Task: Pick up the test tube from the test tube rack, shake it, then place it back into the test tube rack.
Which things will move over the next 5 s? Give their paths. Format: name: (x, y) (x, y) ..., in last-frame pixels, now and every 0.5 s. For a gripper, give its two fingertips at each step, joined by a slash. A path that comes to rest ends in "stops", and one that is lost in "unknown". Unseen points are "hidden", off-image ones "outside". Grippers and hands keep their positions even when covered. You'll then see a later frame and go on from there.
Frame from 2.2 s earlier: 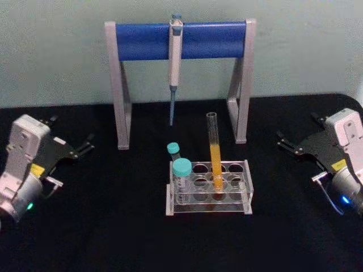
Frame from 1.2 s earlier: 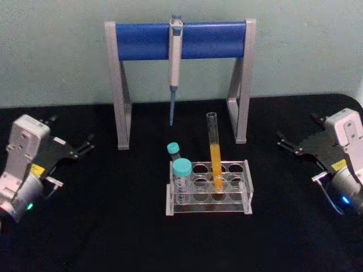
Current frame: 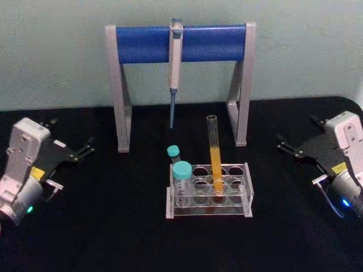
robot's right gripper: (282, 138)/(314, 120) (282, 138)/(314, 120) (275, 148)/(306, 128) (249, 166)/(276, 145) (221, 167)/(245, 145) (206, 158)/(230, 137) (201, 158)/(224, 138) (199, 157)/(223, 137) (202, 154)/(220, 139) (208, 150)/(215, 144) (209, 149)/(214, 144)

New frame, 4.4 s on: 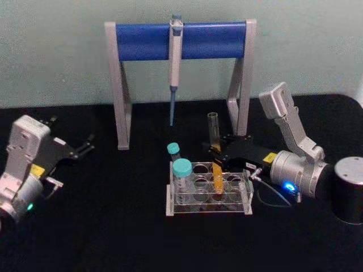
glass test tube with orange liquid: (216, 156) (217, 158) (217, 158) (222, 142) (224, 122) (221, 110) (219, 119) (217, 129) (223, 128) (230, 125) (237, 122)
robot's right gripper: (207, 150)/(216, 143) (209, 149)/(215, 144) (208, 148)/(213, 143) (213, 141)/(219, 135) (216, 111)/(223, 105) (211, 100)/(218, 95) (229, 102)/(236, 96) (213, 127)/(219, 121) (206, 104)/(213, 98) (218, 95)/(226, 91) (234, 108)/(241, 103)

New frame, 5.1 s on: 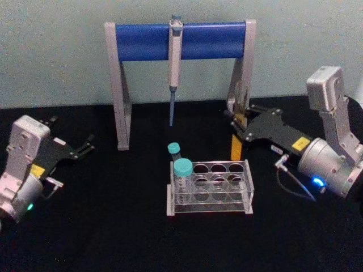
glass test tube with orange liquid: (239, 122) (217, 126) (226, 104) (234, 103) (237, 116) (225, 124) (219, 110) (226, 106) stops
robot's right gripper: (231, 116)/(238, 111) (204, 121)/(211, 115) (219, 96)/(226, 92) (224, 97)/(231, 92) (235, 106)/(242, 101) (207, 127)/(214, 120) (216, 101)/(223, 97) (221, 101)/(229, 96) (220, 101)/(227, 96) stops

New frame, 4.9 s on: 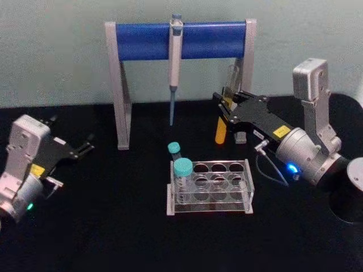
glass test tube with orange liquid: (227, 104) (227, 107) (227, 115) (226, 128) (226, 134) (225, 139) (224, 145) (222, 150) (220, 155) stops
robot's right gripper: (218, 101)/(226, 96) (218, 101)/(226, 97) (218, 108)/(225, 103) (218, 121)/(225, 116) (218, 127)/(224, 122) (217, 133)/(224, 128) (216, 140)/(222, 135) (214, 146)/(221, 141) (212, 150)/(219, 145) (212, 151)/(218, 146) (208, 153)/(221, 143)

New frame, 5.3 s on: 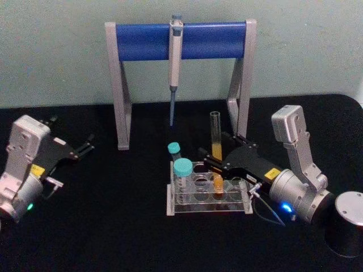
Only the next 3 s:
robot's right gripper: (204, 155)/(224, 140) (201, 158)/(228, 139) (231, 154)/(261, 135) (265, 155)/(299, 143) (261, 167)/(293, 156) stops

